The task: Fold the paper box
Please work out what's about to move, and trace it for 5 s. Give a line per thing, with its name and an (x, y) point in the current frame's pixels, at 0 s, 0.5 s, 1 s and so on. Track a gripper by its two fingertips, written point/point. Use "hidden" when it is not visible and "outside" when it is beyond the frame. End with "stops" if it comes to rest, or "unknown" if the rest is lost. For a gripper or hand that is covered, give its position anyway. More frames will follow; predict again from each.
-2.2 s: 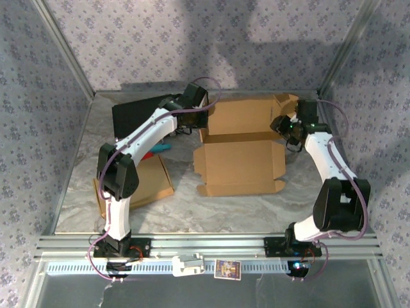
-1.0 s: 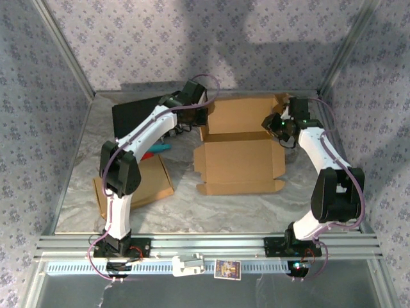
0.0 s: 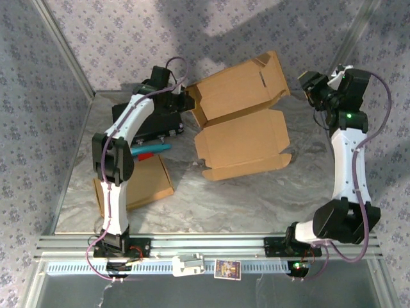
brown cardboard box with hinged lid: (242, 120) (243, 122) (245, 124) (246, 126) (248, 130) (250, 134) (251, 138) (248, 143) (245, 148) (241, 150) (239, 151)
robot's left gripper: (195, 108)/(195, 108) (201, 110)/(201, 109) (201, 110)/(201, 110) (203, 111)/(203, 111) (205, 115)/(205, 115) (205, 116)/(205, 116) (206, 117)/(207, 117) (207, 117)/(208, 117) (204, 118)/(204, 118) (204, 125)/(206, 125) (204, 130)/(208, 130)
robot's right gripper: (300, 77)/(304, 85) (282, 68)/(285, 76) (272, 74)/(278, 79) (265, 84)/(274, 88) (263, 91)/(275, 91) (276, 95)/(276, 95) (280, 96)/(280, 96) (281, 100)/(286, 100) (278, 108)/(279, 108) (274, 118)/(275, 118) (272, 119)/(273, 119)

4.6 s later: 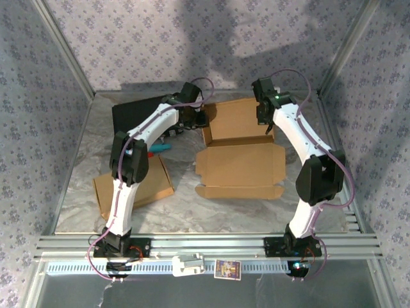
brown cardboard box with hinged lid: (240, 150) (238, 151) (238, 155) (236, 155) (236, 157) (240, 155) (243, 148) (246, 145) (240, 145) (232, 143) (225, 140)
robot's left gripper: (204, 126)/(207, 126) (205, 131)/(207, 130) (205, 134)/(205, 134) (203, 133)/(203, 133) (198, 135)/(208, 133) (196, 125)/(206, 120) (194, 162)/(204, 154) (205, 159)/(211, 154) (203, 139)/(203, 139) (194, 127)/(194, 127) (188, 121)/(188, 121)
robot's right gripper: (273, 118)/(274, 118) (271, 120)/(272, 120) (271, 123)/(272, 123) (270, 124)/(271, 124) (273, 130)/(274, 131) (283, 143)/(284, 143) (285, 153)/(285, 154) (283, 154)/(284, 154) (273, 145)/(282, 154) (267, 125)/(277, 135) (263, 140)/(272, 145)

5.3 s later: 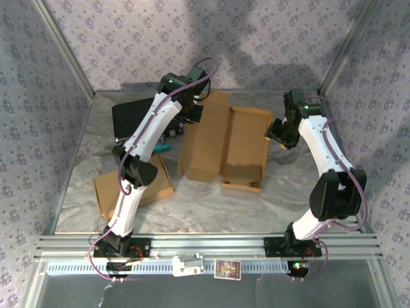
brown cardboard box with hinged lid: (224, 141) (224, 152) (224, 149) (224, 148) (232, 134) (247, 111) (253, 91) (250, 83) (247, 80) (245, 83) (243, 85)
robot's left gripper: (188, 121)/(188, 121) (192, 118)/(192, 118) (198, 111)/(199, 111) (200, 111)/(200, 111) (198, 103)/(210, 110) (148, 96)/(158, 93) (170, 118)/(174, 112) (184, 104)/(186, 98) (192, 104)/(192, 97) (189, 100)/(189, 93) (193, 102)/(193, 95)
robot's right gripper: (269, 138)/(280, 144) (258, 108)/(270, 107) (256, 130)/(270, 123) (264, 138)/(271, 133) (272, 138)/(272, 138) (285, 136)/(286, 136) (285, 127)/(286, 128) (279, 124)/(280, 124) (275, 121)/(276, 122) stops

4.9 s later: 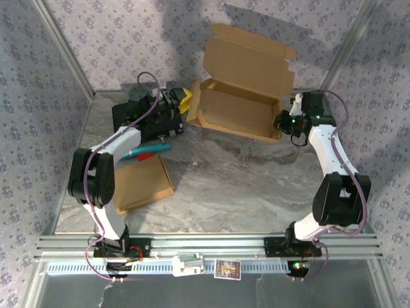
brown cardboard box with hinged lid: (244, 85) (240, 87) (238, 89) (234, 94) (231, 100) (231, 124) (232, 132) (232, 133) (232, 134) (233, 134) (235, 134)
robot's left gripper: (191, 101)/(191, 94) (196, 106)/(197, 99) (198, 111)/(201, 105) (196, 121)/(202, 117) (197, 129)/(198, 128) (199, 150)/(200, 150) (201, 162)/(204, 162) (201, 168)/(202, 168) (201, 168)/(205, 168) (202, 164)/(210, 164) (200, 165)/(209, 165)
robot's right gripper: (274, 123)/(275, 124) (272, 122)/(273, 123) (270, 123)/(271, 123) (270, 122)/(271, 123) (269, 125)/(270, 125) (268, 145)/(269, 145) (268, 151)/(269, 151) (268, 151)/(269, 152) (269, 156)/(270, 156) stops

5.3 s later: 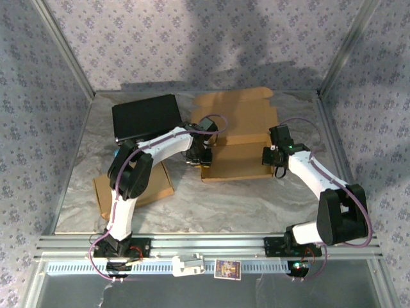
robot's left gripper: (201, 166)/(206, 166) (200, 166)/(200, 166) (199, 163)/(209, 163) (200, 162)/(205, 162) (201, 164)/(201, 164) (200, 161)/(209, 162) (198, 157)/(209, 157) (193, 158)/(201, 154) (199, 157)/(204, 153) (194, 154)/(199, 148) (188, 157)/(192, 150)

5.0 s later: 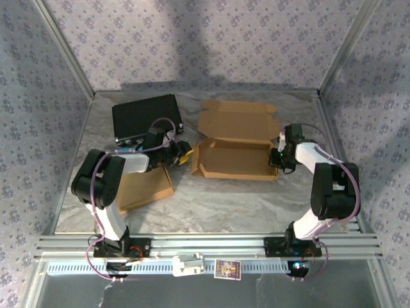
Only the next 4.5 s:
robot's left gripper: (188, 157)/(193, 150) (197, 155)/(200, 149) (200, 150)/(203, 144) (205, 151)/(207, 148) (206, 158)/(208, 155) (206, 161)/(209, 159) (205, 164)/(209, 161) (204, 166)/(209, 164) (206, 166)/(210, 165) (203, 168)/(209, 167)

